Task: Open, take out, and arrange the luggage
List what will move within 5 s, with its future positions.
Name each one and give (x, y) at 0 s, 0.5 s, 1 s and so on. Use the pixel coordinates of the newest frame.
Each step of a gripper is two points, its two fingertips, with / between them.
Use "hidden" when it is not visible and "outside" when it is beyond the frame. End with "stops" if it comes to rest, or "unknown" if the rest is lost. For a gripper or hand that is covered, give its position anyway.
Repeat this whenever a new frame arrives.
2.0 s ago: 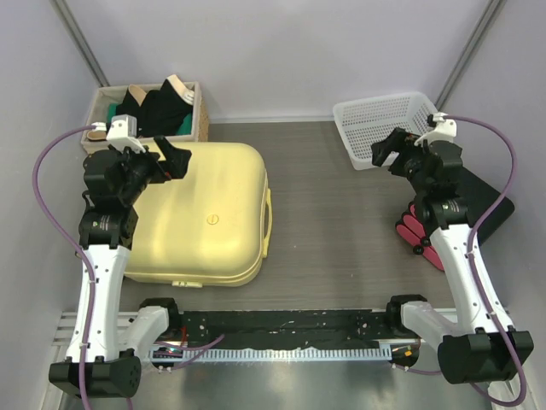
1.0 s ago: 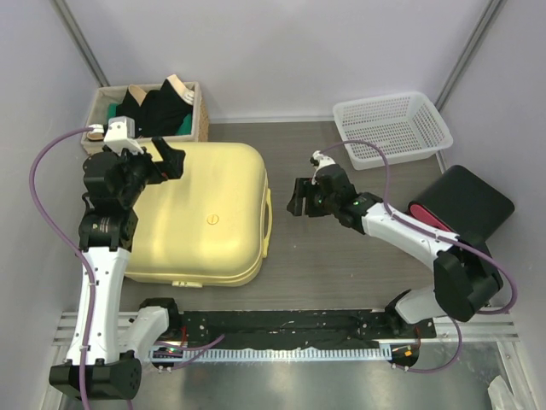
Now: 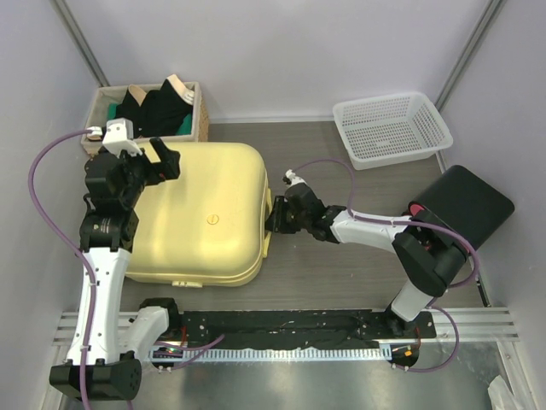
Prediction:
yellow hard-shell suitcase: (194, 214) (198, 209) (216, 199) (237, 187) (238, 187) (242, 187) (251, 178) (262, 166) stops
robot's left gripper: (143, 156)/(176, 151) (137, 158)/(171, 152) (137, 162)/(171, 155) (156, 189)/(183, 177) (165, 201)/(190, 189) (176, 206)/(199, 198) (211, 207)/(233, 206) (234, 220)/(255, 223) (148, 170)/(183, 164) (161, 164)/(189, 167) (164, 169)/(190, 172)
robot's right gripper: (267, 225)/(273, 226) (272, 213)/(276, 213) (294, 188)/(297, 188) (310, 165)/(323, 166) (333, 137)/(359, 141) (331, 199)/(354, 204) (321, 221)/(338, 228) (323, 191)/(342, 198) (314, 173)/(333, 178) (259, 230)/(278, 229) (249, 230)/(271, 231)

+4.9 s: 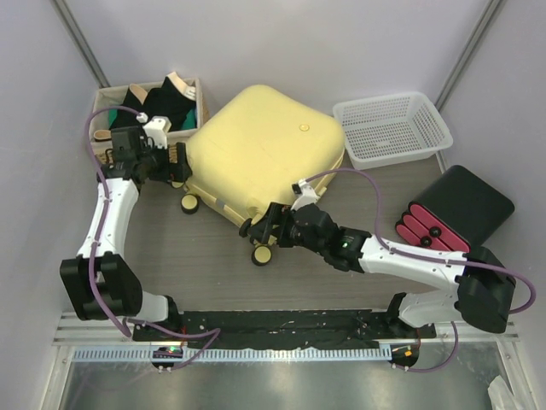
yellow hard-shell suitcase: (261, 164) (263, 160) (265, 155) (265, 150) (264, 149) (264, 149) (272, 146) (277, 144) stops
robot's left gripper: (163, 168)/(190, 172) (171, 173)/(188, 175) (182, 183)/(200, 184) (209, 210)/(223, 209) (189, 196)/(218, 195) (206, 201)/(228, 199) (223, 202)/(234, 198) (240, 202)/(248, 196) stops
robot's right gripper: (249, 230)/(271, 231) (247, 231)/(261, 232) (278, 224)/(284, 224) (303, 206)/(321, 204) (302, 192)/(327, 182) (253, 228)/(274, 217) (249, 223)/(264, 217) (245, 217)/(256, 214) (236, 211)/(247, 208) (237, 206)/(244, 205) (243, 203)/(243, 203)

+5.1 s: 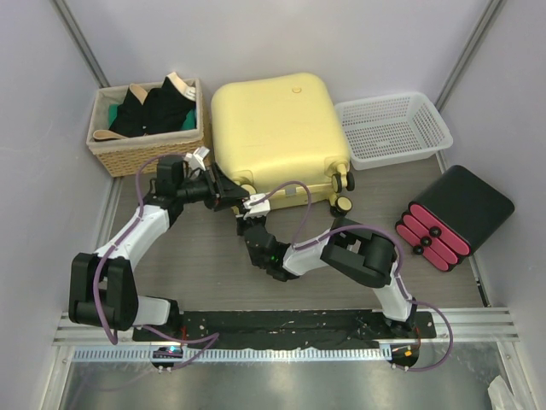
yellow hard-shell suitcase: (279, 143) (278, 143) (277, 143) (275, 143) (273, 143) (267, 144) (260, 145) (259, 146) (259, 147) (260, 149) (262, 151)
robot's left gripper: (242, 199)/(247, 192) (237, 198)/(242, 191) (232, 197)/(237, 190) (229, 197)/(235, 190) (226, 196)/(232, 190) (208, 192)/(217, 186) (200, 191)/(210, 186) (196, 190)/(207, 187) (171, 184)/(197, 178) (185, 179)/(214, 180) (231, 189)/(255, 194)
robot's right gripper: (243, 203)/(243, 203) (256, 201)/(256, 201) (277, 197)/(277, 197) (305, 194)/(305, 194) (319, 194)/(319, 194) (287, 205)/(311, 193) (298, 170)/(328, 162) (296, 197)/(319, 190) (290, 201)/(311, 196) (272, 214)/(293, 210) (276, 208)/(301, 202)

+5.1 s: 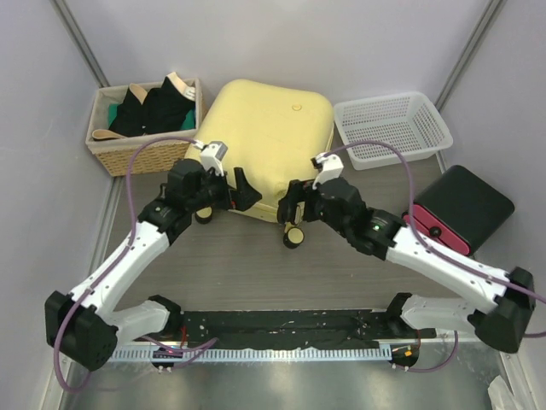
robot's left gripper: (237, 191)/(261, 194) (274, 204)/(293, 208) (285, 214)/(303, 217) (293, 214)/(305, 215) (297, 211)/(309, 211) (298, 210)/(309, 210) (298, 210)/(309, 210) (297, 207)/(307, 207) stops
robot's right gripper: (281, 201)/(308, 195) (316, 211)/(342, 207) (308, 227)/(329, 223) (304, 235)/(319, 231) (294, 228)/(305, 225) (288, 224)/(298, 221) (286, 221)/(295, 219) (284, 216)/(290, 214) (283, 214)/(290, 213) (292, 216)/(301, 216) (289, 216)/(298, 215)

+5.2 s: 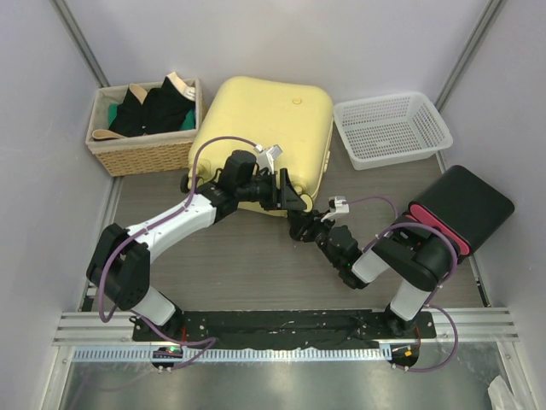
robot's right gripper: (288, 216)/(298, 215) (287, 216)/(297, 215) (286, 216)/(295, 215) (284, 215)/(292, 215) (281, 214)/(285, 214) (285, 214)/(285, 214) (288, 215)/(288, 215) (283, 215)/(291, 214) (279, 214)/(286, 213) (279, 214)/(280, 214) (284, 217)/(284, 217)

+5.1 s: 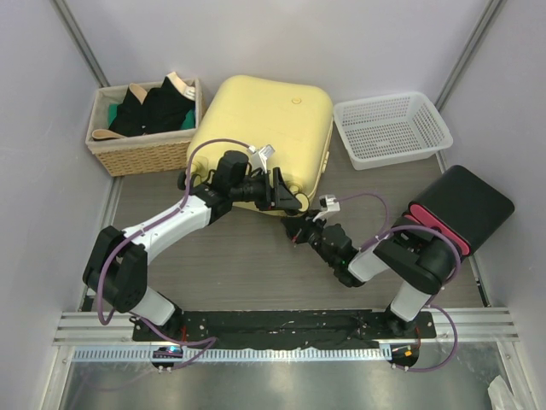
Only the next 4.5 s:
robot's left gripper: (292, 206)/(301, 205) (290, 205)/(299, 204) (234, 175)/(256, 177) (175, 172)/(205, 175) (165, 182)/(195, 185) (179, 189)/(192, 190) stops
robot's right gripper: (285, 217)/(285, 217) (298, 206)/(298, 206) (295, 210)/(295, 210) (285, 213)/(297, 211) (279, 221)/(297, 217) (271, 225)/(286, 221) (267, 221)/(279, 219) (274, 219)/(280, 218) (275, 220)/(275, 220) (292, 219)/(292, 219)

